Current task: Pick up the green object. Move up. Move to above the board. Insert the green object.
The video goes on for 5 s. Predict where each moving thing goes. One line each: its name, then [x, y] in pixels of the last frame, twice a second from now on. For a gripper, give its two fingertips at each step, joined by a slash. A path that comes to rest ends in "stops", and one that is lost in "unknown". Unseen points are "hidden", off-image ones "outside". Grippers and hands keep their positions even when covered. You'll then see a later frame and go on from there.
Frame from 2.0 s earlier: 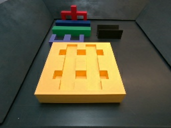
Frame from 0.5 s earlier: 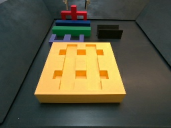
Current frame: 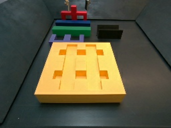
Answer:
robot gripper: [69, 11]/[87, 10] [66, 17]/[85, 18] [67, 17]/[84, 20] [67, 16]/[81, 21] [68, 17]/[80, 23] [70, 20]/[77, 28] [72, 22]/[75, 30] [72, 23]/[72, 32] [72, 24]/[70, 33] [71, 26]/[70, 35] [71, 29]/[70, 33]

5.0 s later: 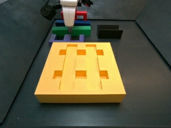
green rectangular bar: [71, 31] [72, 31] [71, 31] [71, 27] hidden hidden hidden hidden hidden hidden [71, 1]
robot gripper: [71, 29]/[70, 33] [71, 29]/[71, 33] [71, 29]/[70, 33] [70, 25]/[69, 28] outside outside outside outside outside outside outside

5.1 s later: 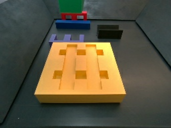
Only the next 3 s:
green rectangular bar: [71, 1] [70, 20] [69, 39] [68, 54] [67, 61] [68, 63] [69, 64]
robot gripper: outside outside [61, 40]/[78, 40] [60, 52]/[77, 52] [60, 59]/[75, 59] [61, 61]/[76, 61] [62, 62]/[77, 62]

